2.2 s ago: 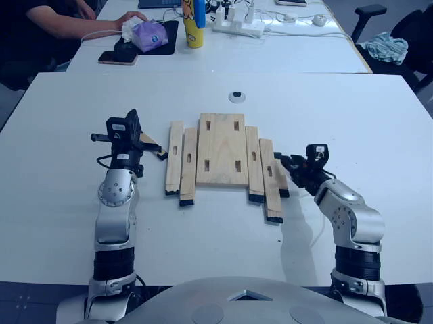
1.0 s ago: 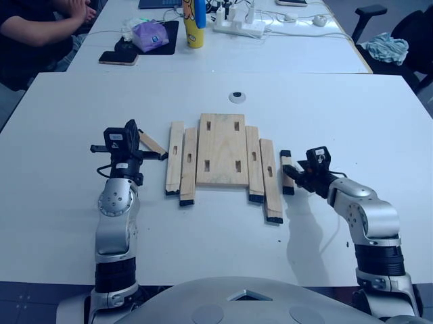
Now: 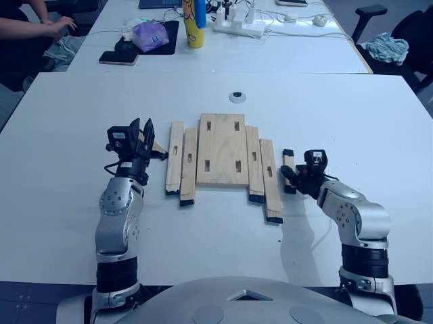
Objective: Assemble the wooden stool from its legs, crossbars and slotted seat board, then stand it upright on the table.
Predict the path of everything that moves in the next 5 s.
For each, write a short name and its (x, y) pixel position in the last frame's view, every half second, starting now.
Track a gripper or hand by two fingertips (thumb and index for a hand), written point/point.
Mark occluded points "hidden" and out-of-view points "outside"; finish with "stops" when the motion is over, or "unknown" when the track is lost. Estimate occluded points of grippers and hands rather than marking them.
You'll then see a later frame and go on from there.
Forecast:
short wooden crossbar with black ends: (289, 171) (296, 160) (270, 108) (234, 103) (223, 109) (217, 113) (212, 117) (182, 123) (170, 138) (170, 144) (170, 145)
left gripper: (139, 118)/(150, 118) (145, 113)/(161, 113) (174, 95)/(180, 96) (201, 82)/(203, 84) (203, 82)/(207, 85) (201, 84)/(206, 88) (198, 86)/(205, 91) (162, 94)/(170, 97) (147, 113)/(155, 115) (148, 122)/(156, 124) (151, 124)/(160, 125)
right gripper: (281, 167)/(296, 165) (289, 159)/(303, 157) (263, 112)/(276, 108) (227, 107)/(240, 100) (217, 114)/(230, 105) (212, 119)/(225, 109) (208, 123)/(220, 113) (223, 122)/(235, 113) (239, 116)/(251, 111) (236, 117)/(248, 113) (233, 115)/(244, 111)
hand on the left: (65, 18)/(76, 22) (67, 9)/(75, 16) outside outside outside outside outside outside outside outside outside

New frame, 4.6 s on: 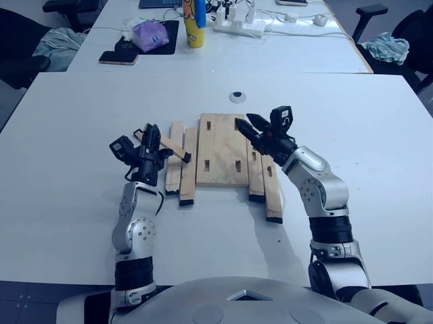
short wooden crossbar with black ends: (170, 145) (170, 144) (174, 145) (179, 145) (181, 149) stops
left gripper: (148, 124)/(156, 125) (152, 124)/(160, 125) (163, 125)/(170, 126) (173, 127)/(179, 128) (178, 133)/(183, 134) (181, 130)/(186, 131) (183, 130)/(188, 131) (185, 131)/(189, 132) (183, 130)/(187, 132) (165, 88)/(176, 89) (159, 59)/(172, 59)
right gripper: (235, 117)/(246, 113) (232, 115)/(244, 111) (230, 120)/(241, 115) (227, 126)/(239, 120) (226, 129)/(238, 121) (225, 129)/(238, 122) (224, 130)/(237, 122) (223, 130)/(235, 122) (223, 132)/(235, 124) stops

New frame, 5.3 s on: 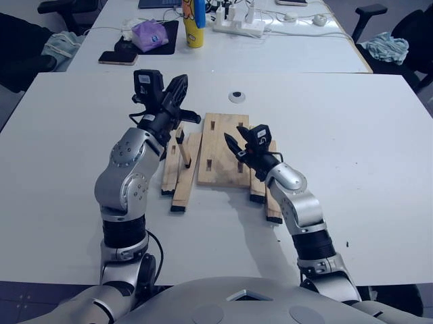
left gripper: (184, 75)/(187, 75) (196, 97)/(199, 98) (189, 52)/(193, 51) (179, 30)/(184, 30) (183, 80)/(188, 80) (161, 0)/(168, 0) (174, 28)/(180, 28) (178, 91)/(182, 91) (143, 79)/(153, 81) (171, 155)/(191, 163) (175, 176)/(196, 185)
right gripper: (224, 133)/(236, 126) (223, 133)/(236, 126) (222, 131)/(235, 124) (222, 130)/(234, 123) (222, 130)/(234, 122) (222, 129)/(234, 122) (221, 130)/(234, 122) (223, 129)/(236, 122) (232, 127)/(245, 121) (245, 121)/(260, 117) (247, 121)/(261, 118)

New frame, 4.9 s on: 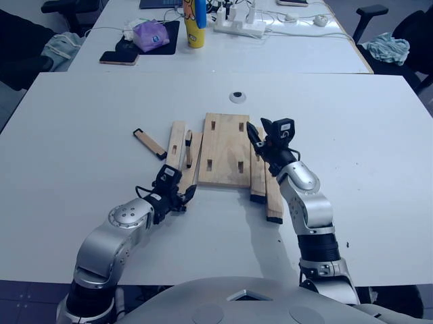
short wooden crossbar with black ends: (189, 148) (189, 149) (190, 149) (190, 149) (182, 147) (180, 127) (181, 94) (206, 97) (216, 105) (214, 107) (212, 109)
long slotted wooden leg: (187, 172) (188, 172) (188, 172) (189, 172) (186, 169) (186, 153) (188, 125) (213, 119) (222, 126) (221, 128) (220, 131)
left gripper: (175, 176)/(196, 185) (175, 176)/(196, 185) (175, 176)/(196, 184) (174, 178)/(196, 188) (173, 176)/(190, 184) (170, 162)/(188, 168) (170, 136)/(189, 142) (189, 131)/(205, 143) (198, 136)/(211, 150) stops
right gripper: (247, 122)/(261, 118) (246, 121)/(259, 117) (244, 120)/(258, 116) (245, 122)/(259, 119) (246, 122)/(260, 120) (247, 117)/(261, 115) (248, 106)/(259, 101) (242, 103)/(241, 83) (235, 95)/(237, 85) (237, 98)/(239, 90) (240, 101)/(242, 95)

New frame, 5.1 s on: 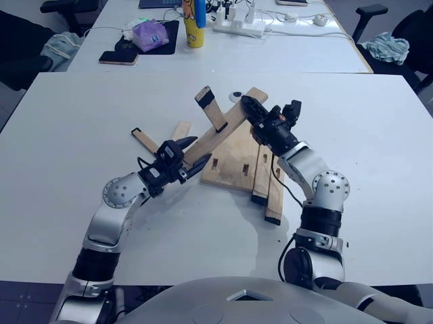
short wooden crossbar with black ends: (211, 109) (229, 102) (276, 60) (264, 61) (258, 70) (256, 85) (257, 93) (260, 99) (254, 107) (248, 108) (240, 107)
long slotted wooden leg: (220, 131) (238, 124) (277, 91) (266, 92) (265, 97) (271, 104) (279, 109) (281, 118) (279, 124) (275, 122) (269, 118)
slotted wooden seat board: (233, 153) (233, 153) (233, 153) (233, 153) (229, 149) (220, 144) (214, 139) (215, 139) (215, 139) (214, 139) (211, 140)
left gripper: (198, 137)/(212, 154) (184, 127)/(210, 155) (221, 156)/(224, 192) (226, 160)/(226, 193) (222, 157)/(225, 186) (211, 149)/(222, 175) (195, 140)/(214, 161) (177, 141)/(203, 156) (179, 145)/(205, 160) (184, 143)/(208, 158) (187, 139)/(208, 154)
right gripper: (241, 102)/(242, 96) (260, 100)/(261, 94) (307, 72)/(309, 65) (296, 71)/(296, 64) (294, 74)/(293, 68) (299, 80)/(296, 75) (307, 86)/(303, 81) (312, 96)/(306, 91) (308, 101)/(302, 96) (303, 97)/(295, 92) (296, 92)/(286, 85)

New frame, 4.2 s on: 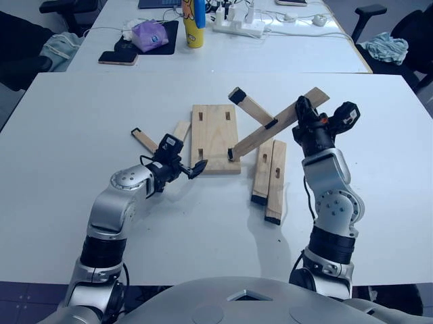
short wooden crossbar with black ends: (253, 108) (245, 108) (237, 107) (229, 107) (226, 108) (228, 111) (241, 110) (232, 108) (232, 111) (224, 119) (215, 127)
long slotted wooden leg: (279, 124) (272, 121) (266, 117) (260, 114) (258, 113) (263, 113) (275, 118) (264, 116) (265, 119) (259, 121) (250, 123)
slotted wooden seat board: (215, 139) (213, 140) (210, 140) (208, 141) stops
left gripper: (181, 145)/(208, 160) (185, 141)/(208, 156) (189, 137)/(208, 152) (192, 137)/(207, 151) (196, 150)/(203, 156) (200, 153)/(202, 156) (205, 159)/(207, 162) (206, 160)/(208, 163) (206, 161)/(208, 163) (208, 163)/(210, 165) (209, 165)/(212, 168)
right gripper: (307, 101)/(301, 96) (300, 95)/(291, 89) (293, 90)/(282, 83) (287, 86)/(273, 77) (285, 85)/(269, 76) (294, 87)/(277, 77) (309, 98)/(294, 86) (297, 97)/(283, 85) (297, 99)/(282, 87) (287, 102)/(272, 92) (274, 105)/(258, 96)

